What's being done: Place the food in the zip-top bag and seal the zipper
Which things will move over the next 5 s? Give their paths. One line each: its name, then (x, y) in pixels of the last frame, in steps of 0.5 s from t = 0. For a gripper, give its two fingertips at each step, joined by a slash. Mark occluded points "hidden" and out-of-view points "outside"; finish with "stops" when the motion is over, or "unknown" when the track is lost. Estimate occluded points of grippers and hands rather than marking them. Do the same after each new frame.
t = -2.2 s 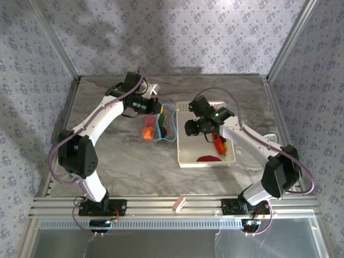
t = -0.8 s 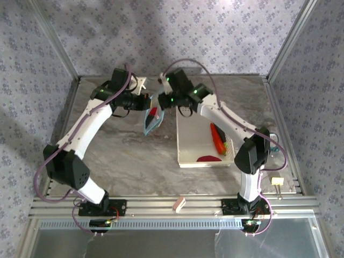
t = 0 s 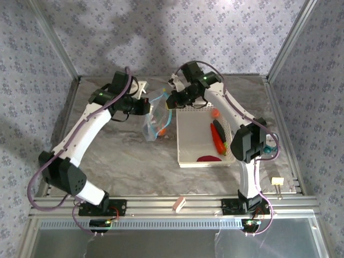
clear zip-top bag with blue zipper: (157, 116) (163, 102) (143, 101) (145, 121) (153, 119) (152, 122) stops
red apple: (156, 119) (160, 114) (141, 110) (129, 131) (138, 126) stops
orange tangerine: (160, 131) (161, 126) (136, 124) (133, 144) (141, 140) stops
green cucumber: hidden hidden hidden (135, 132) (148, 125) stops
dark round fruit: hidden hidden hidden (139, 135) (152, 132) stops
robot's left gripper: (149, 109)/(149, 109) (153, 88)/(153, 88) (131, 83)/(131, 83) (148, 99)/(148, 99) (157, 103)/(157, 103) (159, 107)/(160, 107) (160, 108)/(160, 108) (159, 109)/(159, 110) stops
robot's right gripper: (167, 108)/(167, 108) (174, 89)/(174, 89) (145, 91)/(145, 91) (162, 101)/(163, 101) (172, 102)/(179, 104) (196, 114)/(207, 112) (200, 152)/(212, 150) (200, 157)/(212, 154) (201, 158)/(213, 155) (201, 139)/(213, 138) (209, 140)/(220, 138)

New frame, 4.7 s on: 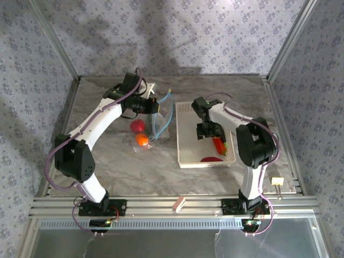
red chili pepper: (218, 140) (216, 141) (215, 142) (210, 134) (198, 106) (178, 100) (169, 103) (168, 110) (166, 113) (160, 119) (159, 118)
robot's left gripper: (158, 109)/(158, 109) (158, 109)/(158, 109) (157, 109)/(157, 109) (157, 109)/(157, 109) (159, 108)/(159, 108) (163, 104)/(163, 104) (162, 105)/(162, 105) (162, 104)/(162, 104) (161, 102)/(161, 102) stops
robot's right gripper: (203, 138)/(215, 137) (210, 139)/(221, 138) (211, 141)/(220, 140) (208, 137)/(212, 137) (194, 102)/(199, 102) (176, 95)/(181, 96) (167, 100)/(171, 101) (164, 111)/(169, 112) (163, 114)/(174, 115) (197, 105)/(210, 105) (206, 117)/(218, 116)

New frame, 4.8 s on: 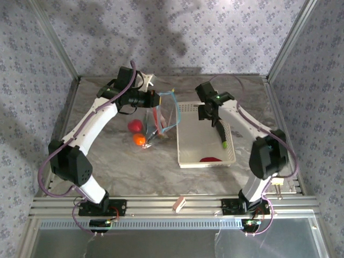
white plastic basket: (205, 135) (205, 135) (205, 135) (205, 135) (205, 135) (205, 135) (204, 135) (204, 134) (201, 129) stops
dark eggplant with green stem: (221, 133) (221, 133) (221, 133) (219, 134) (217, 134) (221, 133) (221, 133) (220, 133) (214, 132) (196, 139) (185, 142)
small red-orange fruit: hidden hidden hidden hidden hidden hidden hidden (215, 113) (217, 113) (198, 118) (187, 121)
purple-red sweet potato: (211, 160) (211, 160) (211, 160) (211, 160) (211, 160) (211, 160) (210, 160) (209, 159) (201, 155) (196, 156) (193, 157)
robot's left gripper: (160, 101)/(160, 101) (157, 101)/(158, 101) (156, 100)/(157, 100) (156, 101)/(156, 101) (156, 102)/(156, 102) (155, 103)/(156, 103) (155, 103)/(156, 103) (155, 103)/(156, 103) (154, 103)/(155, 103) stops
robot's right gripper: (205, 115)/(218, 114) (209, 123)/(221, 121) (210, 127)/(222, 126) (205, 129)/(216, 128) (185, 129)/(196, 128) (205, 127)/(216, 126) (222, 122)/(233, 123) (224, 132)/(230, 133) (226, 130)/(227, 130) (225, 121)/(226, 120) (225, 129)/(228, 129)

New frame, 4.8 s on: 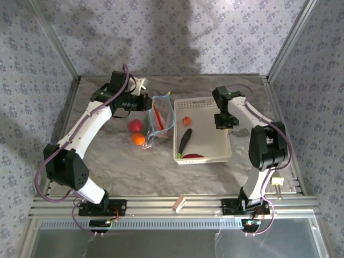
small red-orange fruit: (187, 121) (187, 122) (187, 123) (187, 124) (187, 124) (192, 122) hidden hidden (162, 126) stops
robot's right gripper: (226, 128)/(227, 128) (222, 128)/(233, 128) (200, 114)/(212, 114) (184, 120)/(196, 120) (183, 123)/(194, 123) (186, 123)/(194, 123) (187, 100)/(195, 99) (158, 116)/(166, 113) (159, 115)/(170, 110) (200, 115)/(212, 117) (185, 133)/(196, 135)

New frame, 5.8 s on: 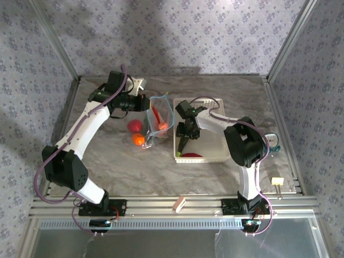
white plastic basket: (202, 131) (202, 131) (202, 131) (202, 131) (202, 131) (202, 131) (202, 131) (202, 131) (202, 131) (202, 131) (209, 132)
dark eggplant with green stem: (183, 141) (187, 141) (188, 111) (166, 106) (163, 111) (159, 117) stops
purple-red sweet potato: (191, 156) (199, 155) stops
robot's right gripper: (180, 136)/(190, 137) (184, 134)/(190, 135) (187, 100)/(193, 101) (164, 91)/(170, 90) (156, 102)/(163, 101) (159, 109)/(169, 106) (196, 109)/(208, 107) (201, 146)/(210, 143) (197, 142)/(205, 138) (192, 159)/(200, 153) (194, 163)/(199, 158)

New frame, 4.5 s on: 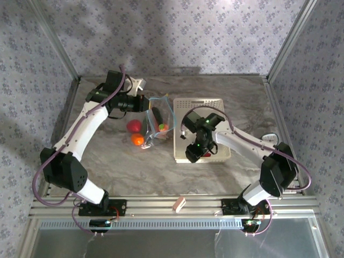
white plastic basket: (202, 131) (209, 132) (215, 132) (217, 128) (214, 121) (211, 113) stops
purple-red sweet potato: (199, 155) (200, 153) (200, 150) (197, 142) (191, 130) (185, 118) (185, 118) (185, 119) (185, 119) (185, 120) (193, 119)
robot's right gripper: (192, 159)/(200, 153) (194, 163)/(199, 158) (194, 159)/(194, 158) (187, 118)/(188, 118) (180, 111)/(181, 112) (176, 104)/(180, 106) (185, 101)/(194, 102) (186, 115)/(196, 117) (183, 115)/(192, 117) (184, 117)/(189, 118) (192, 116)/(194, 116)

